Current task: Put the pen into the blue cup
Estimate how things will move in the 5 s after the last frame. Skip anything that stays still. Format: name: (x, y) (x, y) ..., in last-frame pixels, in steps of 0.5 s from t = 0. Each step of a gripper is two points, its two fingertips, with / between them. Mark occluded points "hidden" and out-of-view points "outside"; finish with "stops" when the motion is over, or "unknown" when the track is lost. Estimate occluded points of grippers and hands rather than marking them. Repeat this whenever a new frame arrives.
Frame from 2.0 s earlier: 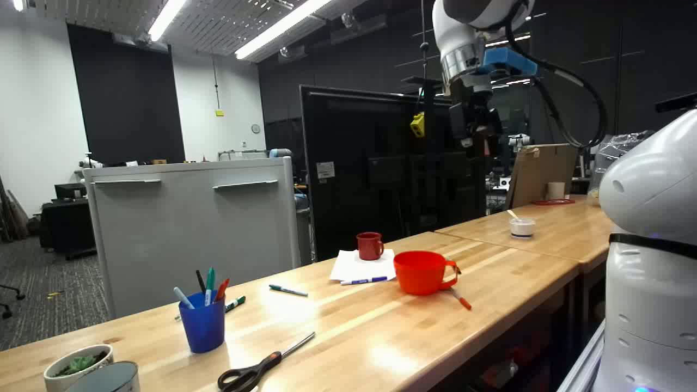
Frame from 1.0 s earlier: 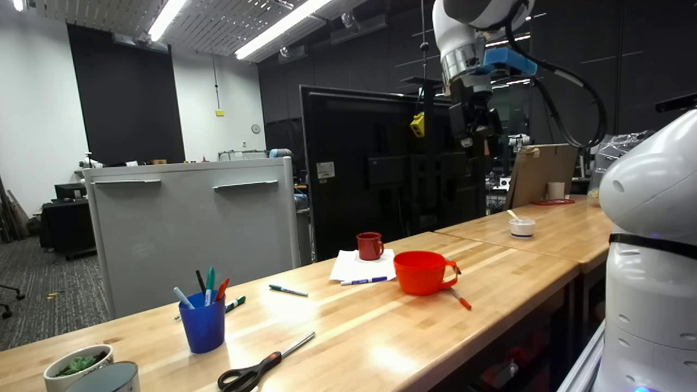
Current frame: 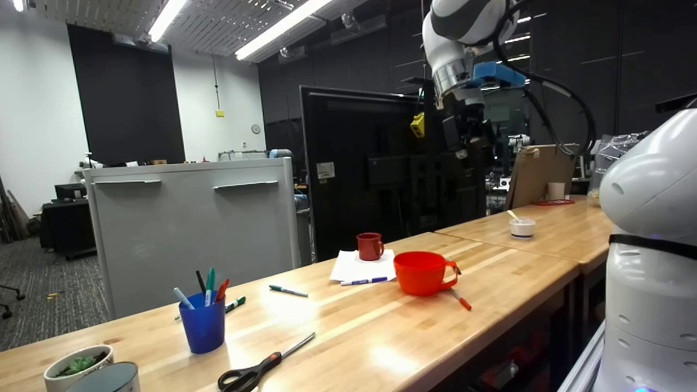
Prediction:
gripper: (489, 170)/(468, 172) (496, 191)/(469, 194) (503, 213)/(470, 219) (507, 230)/(473, 239) (505, 230)/(472, 240) (503, 241)/(471, 250) (498, 254)/(467, 261) (490, 258)/(459, 263) (477, 246)/(447, 249) (475, 244)/(446, 247) (471, 247)/(443, 249)

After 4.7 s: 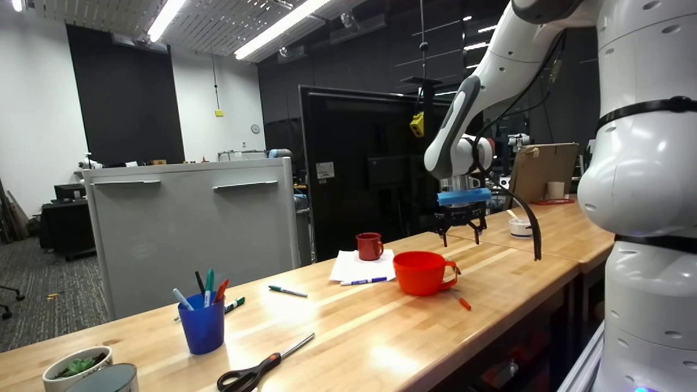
grey marker pen with black cap: (452, 265) (452, 265) (452, 265) (452, 265) (451, 265) (448, 264) (446, 261) (441, 246) (438, 238) stops
gripper: (475, 245)/(446, 247) (465, 250)/(437, 251) (459, 258)/(432, 258) (452, 261)/(431, 260) (450, 260)/(443, 260) (449, 260)/(446, 260) (447, 251)/(443, 251) (439, 239)/(436, 239) (438, 232)/(435, 232) stops

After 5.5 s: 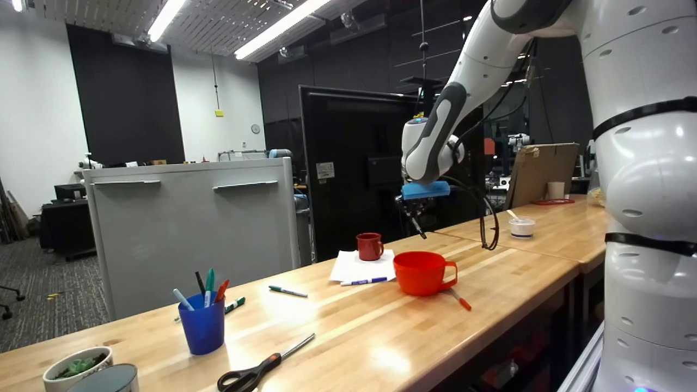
grey marker pen with black cap: (418, 229) (400, 216) (377, 214) (354, 219) (338, 229) (330, 233) (329, 233) (304, 241) (271, 245) (236, 241) (203, 247)
gripper: (414, 220)/(411, 220) (392, 208)/(389, 209) (364, 205)/(361, 206) (339, 213)/(335, 214) (324, 224)/(320, 226) (313, 229)/(310, 230) (313, 228)/(310, 230) (293, 238)/(290, 240) (260, 242)/(256, 243) (224, 233)/(220, 234) (189, 241)/(184, 243)

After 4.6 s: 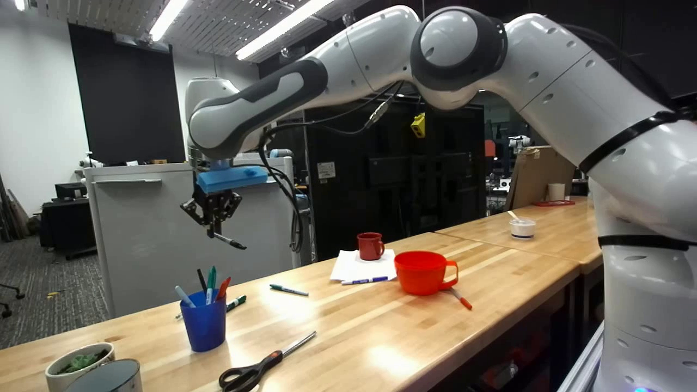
grey marker pen with black cap: (229, 241) (197, 249) (182, 238) (182, 236) (185, 235) (187, 236) (184, 240) (171, 244) (173, 255) (177, 266) (181, 277)
gripper: (217, 234)/(212, 236) (183, 241)/(178, 243) (168, 225)/(163, 226) (159, 217)/(153, 218) (173, 213)/(167, 215) (175, 213)/(170, 215) (172, 216)/(166, 217) (158, 217)/(152, 218) (157, 220)/(151, 221) (168, 234)/(162, 236) (173, 239)/(167, 241)

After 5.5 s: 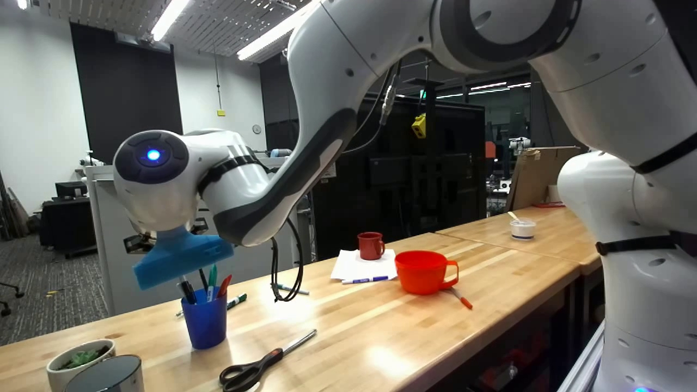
grey marker pen with black cap: (186, 287) hidden hidden hidden hidden hidden hidden (200, 301) stops
gripper: (173, 246)/(166, 248) (183, 260)/(177, 262) (193, 268)/(187, 270) (193, 268)/(187, 270) (193, 270)/(185, 272) (204, 268)/(173, 277) (204, 253)/(158, 267) (193, 233)/(146, 246) (217, 219)/(174, 223) (241, 216)/(204, 206) (267, 241)/(231, 230)

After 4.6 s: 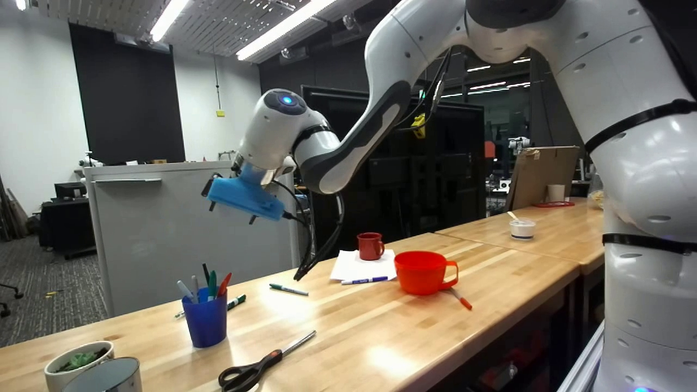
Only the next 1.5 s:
gripper: (247, 220)/(211, 208) (266, 241)/(230, 230) (266, 257)/(229, 247) (283, 264)/(242, 258)

